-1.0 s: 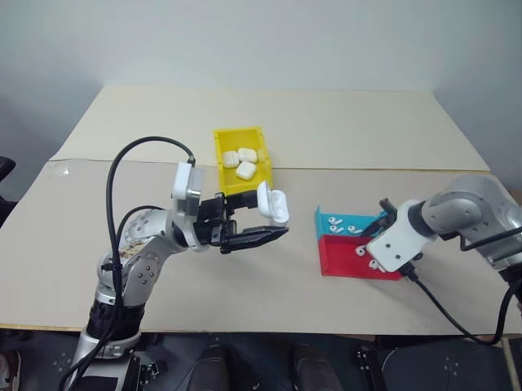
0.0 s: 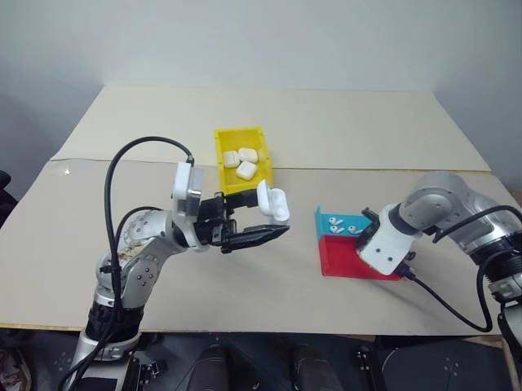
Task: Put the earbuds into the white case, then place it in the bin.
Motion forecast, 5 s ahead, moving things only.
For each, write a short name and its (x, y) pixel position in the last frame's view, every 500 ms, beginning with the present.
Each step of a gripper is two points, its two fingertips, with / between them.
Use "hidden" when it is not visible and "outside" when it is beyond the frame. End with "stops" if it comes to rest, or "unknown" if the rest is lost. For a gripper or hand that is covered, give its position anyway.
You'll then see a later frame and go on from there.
white earbud case: (273, 202) (273, 201) (273, 201) (273, 196) (277, 188) (282, 186) (282, 188) (284, 186) (277, 192) (272, 193) (269, 195)
white earbud: hidden hidden (344, 256) (339, 221) (323, 172) (297, 165) (286, 174) (290, 181) (283, 185) (277, 185) (274, 187)
left gripper: (280, 194)/(290, 227) (280, 193)/(290, 226) (279, 193)/(289, 226) (279, 188)/(289, 222) (282, 181)/(291, 215) (287, 181)/(295, 214) (287, 182)/(296, 216) (289, 180)/(298, 213) (283, 185)/(293, 218) (278, 185)/(287, 218) (275, 187)/(285, 220)
right gripper: (356, 244)/(364, 256) (359, 248)/(363, 254) (345, 250)/(349, 258) (336, 214)/(338, 223) (321, 162)/(321, 172) (296, 154)/(294, 166) (286, 164)/(283, 177) (288, 165)/(285, 205) (328, 176)/(326, 207) (328, 202)/(336, 217) (325, 211)/(330, 222)

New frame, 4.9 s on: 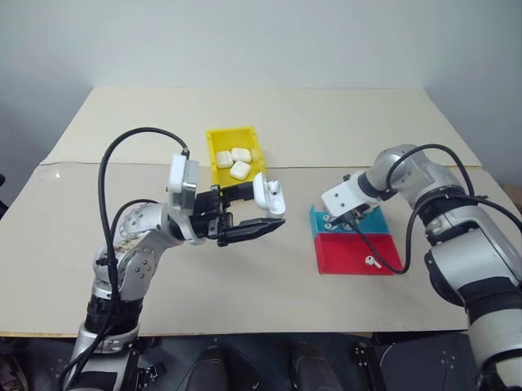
white earbud case: (269, 195) (268, 194) (268, 193) (275, 189) (282, 189) (284, 189) (283, 189) (287, 192) (294, 193) (292, 190) (242, 137)
white earbud: (274, 187) (272, 187) (272, 186) (280, 182) (287, 182) (289, 183) (288, 183) (291, 186) (299, 188) hidden hidden
white earbud: (329, 218) (325, 217) (323, 214) (334, 189) (312, 179) (293, 185) (289, 193) (294, 198) (302, 200) hidden hidden
left gripper: (276, 187)/(285, 221) (274, 187)/(284, 219) (274, 186)/(284, 219) (281, 183)/(291, 215) (288, 183)/(297, 215) (290, 183)/(299, 216) (289, 183)/(298, 215) (292, 186)/(301, 216) (297, 186)/(306, 215) (294, 180)/(303, 210) (232, 137)/(257, 145)
right gripper: (325, 211)/(331, 222) (323, 213)/(327, 221) (321, 210)/(324, 218) (334, 183)/(332, 194) (314, 172)/(309, 185) (296, 177)/(289, 190) (293, 187)/(290, 209) (297, 156)/(297, 170) (291, 161)/(291, 164) (301, 192)/(302, 194) (309, 165)/(309, 168)

